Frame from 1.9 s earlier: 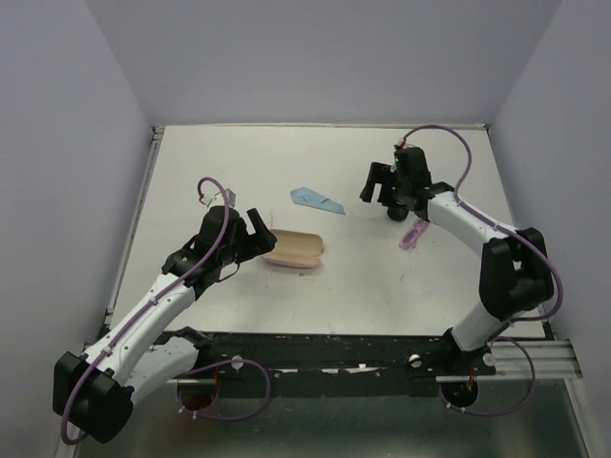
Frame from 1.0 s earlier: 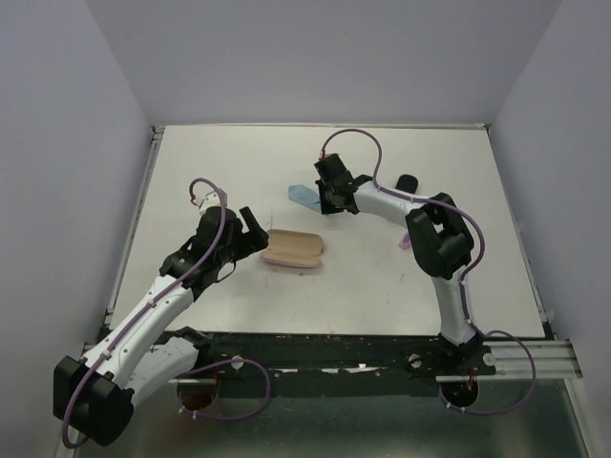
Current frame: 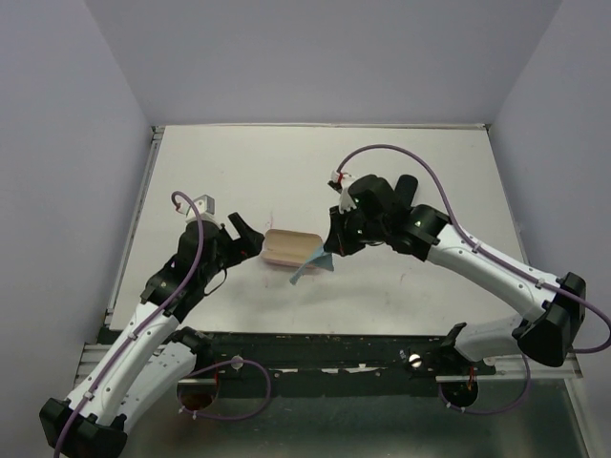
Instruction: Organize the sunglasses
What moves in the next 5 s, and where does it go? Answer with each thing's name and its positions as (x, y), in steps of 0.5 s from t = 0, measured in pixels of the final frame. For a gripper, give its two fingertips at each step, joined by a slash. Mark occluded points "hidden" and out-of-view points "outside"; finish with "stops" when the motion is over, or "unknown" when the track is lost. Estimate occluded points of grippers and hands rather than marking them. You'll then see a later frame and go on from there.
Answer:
light blue cleaning cloth: (313, 262) (359, 262) (366, 262) (366, 262) (364, 262) (357, 263) (352, 275) (360, 274) stops
robot's left gripper: (235, 246)/(261, 235) (245, 253)/(272, 244) (264, 254)/(292, 250) (264, 259)/(292, 255) (264, 259)/(292, 255) (262, 257)/(290, 253) (260, 258)/(288, 254) (274, 260)/(303, 259) (301, 285)/(328, 286) (324, 289)/(335, 287) (336, 286)/(340, 285)
robot's right gripper: (326, 247)/(326, 247) (380, 245)/(401, 252) (382, 260)/(399, 265) (375, 267)/(384, 271) (375, 266)/(376, 266) (367, 254)/(367, 254) (356, 265)/(356, 265) (384, 277)/(400, 282) (380, 278)/(394, 282) stops

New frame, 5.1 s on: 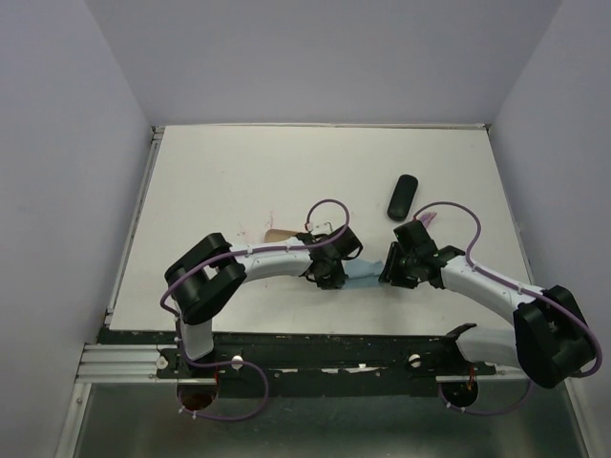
light blue cleaning cloth: (360, 274) (360, 274) (360, 274) (360, 274) (361, 273) (362, 276) (361, 280) (356, 265) stops
robot's left gripper: (337, 286)/(339, 286) (337, 286)/(337, 286) (338, 286)/(338, 286) (338, 285)/(338, 285) (345, 277)/(345, 277) (341, 265)/(341, 265) (342, 271)/(342, 271) (341, 248)/(341, 248) (338, 238)/(338, 238) (334, 249)/(334, 249) (337, 253)/(337, 253)
robot's right gripper: (381, 278)/(391, 282) (382, 279)/(389, 281) (375, 277)/(378, 278) (377, 281)/(379, 282) (379, 268)/(379, 268) (378, 259)/(378, 259) (381, 276)/(381, 276) (380, 253)/(380, 253) (378, 240)/(378, 240) (373, 252)/(373, 252) (374, 262)/(374, 262)

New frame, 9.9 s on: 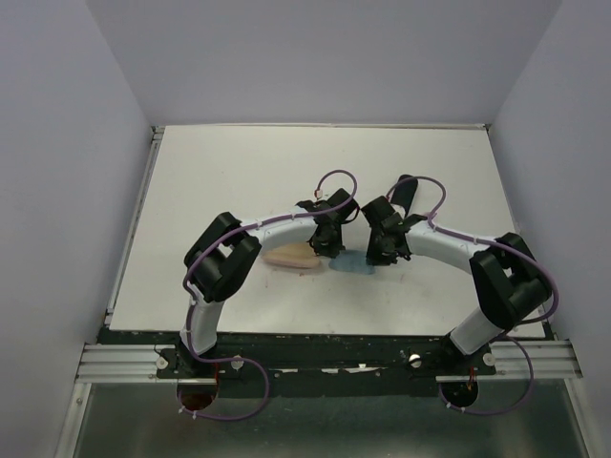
light blue cleaning cloth: (352, 262) (348, 263) (327, 255) (298, 239) (294, 240) (293, 243) (294, 239) (296, 237) (295, 240) stops
robot's left gripper: (333, 256)/(333, 256) (332, 253)/(332, 253) (321, 244)/(321, 244) (282, 237)/(282, 237) (274, 233)/(274, 233) (272, 240)/(272, 240) (272, 232)/(272, 232) (275, 227)/(275, 227) (274, 233)/(274, 233) stops
robot's right gripper: (371, 262)/(373, 263) (366, 261)/(366, 261) (338, 248)/(338, 248) (306, 233)/(306, 233) (301, 234)/(301, 234) (306, 240)/(306, 240) (310, 243)/(310, 243) (308, 235)/(308, 235) (310, 241)/(310, 241) stops

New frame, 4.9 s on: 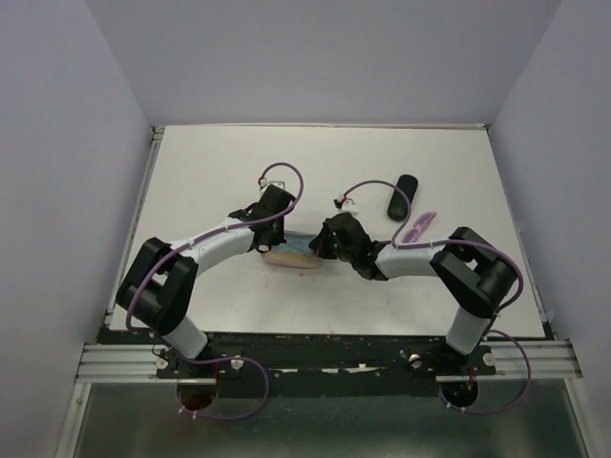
robot's left gripper: (274, 237)/(274, 237) (274, 236)/(274, 236) (271, 239)/(271, 239) (265, 236)/(273, 235) (275, 232)/(277, 232) (274, 241)/(274, 241) (272, 238)/(274, 237) (247, 221)/(278, 216) (230, 264)/(260, 255) (238, 270)/(266, 260) (242, 268)/(270, 259)
robot's right gripper: (311, 244)/(311, 244) (311, 244)/(311, 244) (311, 243)/(311, 243) (311, 238)/(315, 238) (306, 236)/(308, 236) (309, 239)/(312, 239) (311, 237)/(314, 237) (318, 206)/(342, 210) (400, 193)/(423, 210) (415, 216)/(435, 232) (412, 224)/(422, 232)

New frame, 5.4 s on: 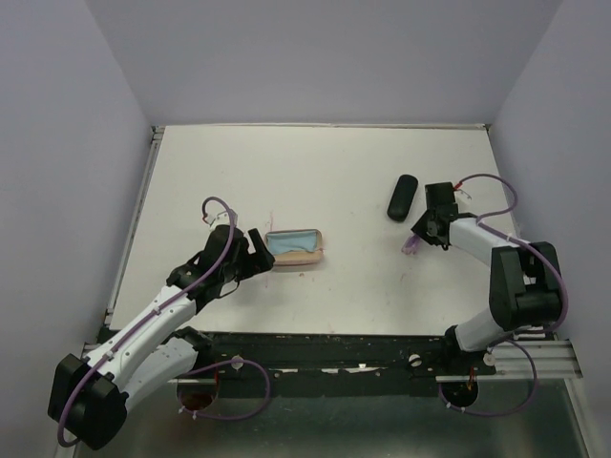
purple sunglasses: (419, 235) (390, 205) (310, 206) (299, 225) (302, 223) (304, 223) (304, 226) (303, 232) (303, 236) stops
robot's left gripper: (245, 267)/(273, 258) (253, 275)/(279, 267) (262, 289)/(286, 281) (277, 275)/(299, 266) (275, 260)/(298, 249) (275, 248)/(298, 238) stops
robot's right gripper: (418, 231)/(422, 234) (385, 204)/(389, 205) (303, 212)/(304, 208) (294, 229)/(295, 225) (296, 228)/(297, 225) (298, 223)/(301, 221) (295, 226)/(298, 224) (296, 235)/(299, 234) (297, 239)/(303, 237) stops

